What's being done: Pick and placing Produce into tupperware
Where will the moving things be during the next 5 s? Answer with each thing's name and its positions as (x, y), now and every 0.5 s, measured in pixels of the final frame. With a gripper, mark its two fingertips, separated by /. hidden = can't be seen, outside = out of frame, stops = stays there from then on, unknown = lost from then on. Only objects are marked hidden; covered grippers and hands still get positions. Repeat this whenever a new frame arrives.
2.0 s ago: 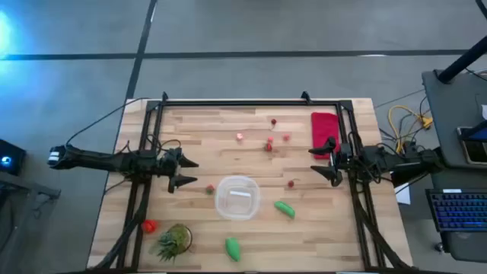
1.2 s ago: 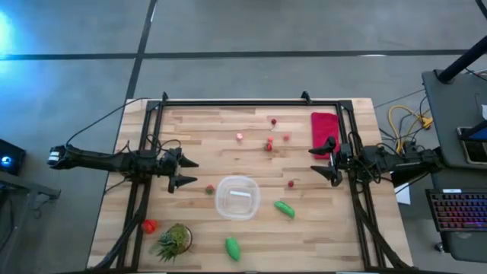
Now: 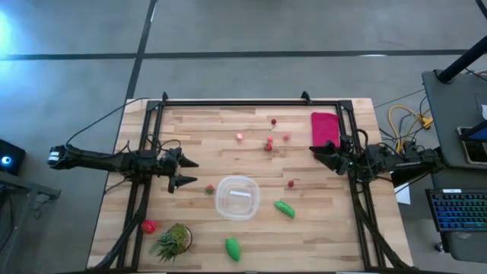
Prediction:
robot's left gripper: (199, 167)/(198, 179) (199, 167)/(198, 179) (199, 167)/(198, 179) (199, 163)/(197, 172) (195, 154)/(188, 162) (197, 160)/(195, 171) (187, 170)/(185, 181) (166, 202)/(163, 209) (183, 180)/(174, 195) (159, 201)/(149, 214) (158, 219)/(151, 233)

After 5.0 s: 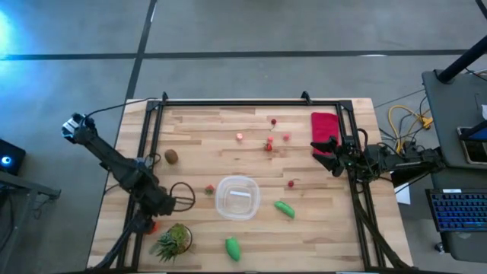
robot's left gripper: (158, 219)/(151, 233) (151, 220)/(147, 236) (155, 226)/(152, 241) (152, 227)/(147, 242) (155, 225)/(150, 240) (161, 224)/(157, 239) (157, 228)/(152, 243) (152, 225)/(148, 240) (151, 229)/(148, 244) (147, 230)/(143, 245) (149, 230)/(148, 246)

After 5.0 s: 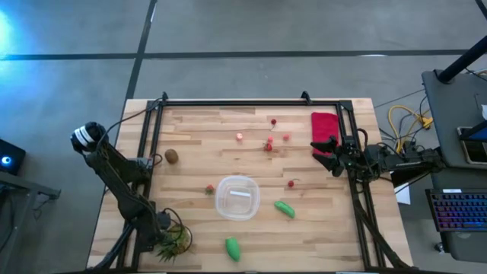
large red fruit: hidden hidden hidden hidden (173, 197) (201, 174) (221, 181) (228, 184) stops
robot's left gripper: (149, 230)/(148, 246) (151, 231)/(150, 245) (151, 233)/(149, 245) (150, 222)/(149, 233) (180, 187)/(182, 197) (205, 166)/(208, 177) (227, 175)/(228, 186) (233, 181)/(235, 192) (225, 174)/(226, 189) (212, 172)/(210, 188) (211, 174)/(211, 189)

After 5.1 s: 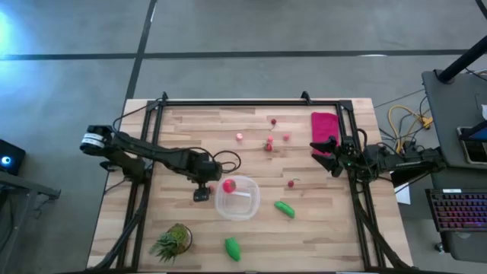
small strawberry: (210, 190) hidden hidden hidden hidden hidden hidden hidden hidden (224, 196) (224, 197)
robot's left gripper: (211, 176)/(210, 190) (212, 180)/(212, 194) (212, 182)/(213, 196) (213, 181)/(214, 195) (213, 181)/(214, 195) (213, 185)/(213, 195) (213, 185)/(214, 195) (213, 186)/(213, 193) (213, 181)/(214, 188) (228, 191)/(227, 198) (228, 183)/(229, 195)

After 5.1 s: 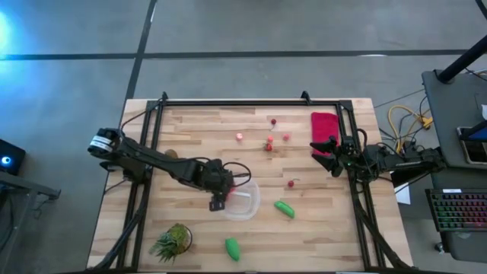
brown kiwi: (171, 156) hidden (171, 156) (171, 156) (171, 156) (183, 155) (199, 153) (214, 152) (226, 180) (233, 201) hidden
robot's left gripper: (228, 182)/(229, 195) (177, 156)/(182, 169) (168, 148)/(181, 151) (169, 158)/(181, 156) (167, 160)/(179, 157) (168, 158)/(179, 153) (169, 158)/(179, 155) (200, 150)/(208, 151) (229, 175)/(232, 180) (237, 201)/(237, 213) (227, 193)/(229, 205)

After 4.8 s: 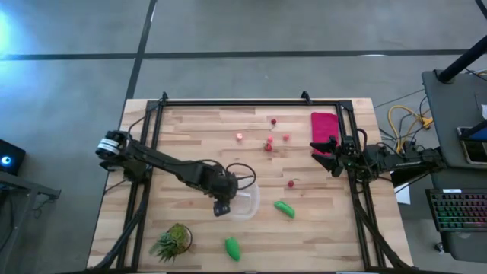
robot's left gripper: (227, 190)/(229, 201) (226, 196)/(228, 209) (229, 177)/(232, 192) (234, 127)/(237, 140) (239, 129)/(240, 141) (240, 132)/(241, 143) (241, 132)/(241, 141) (239, 131)/(241, 139) (239, 133)/(240, 139) (241, 134)/(241, 139) (239, 148)/(239, 154)

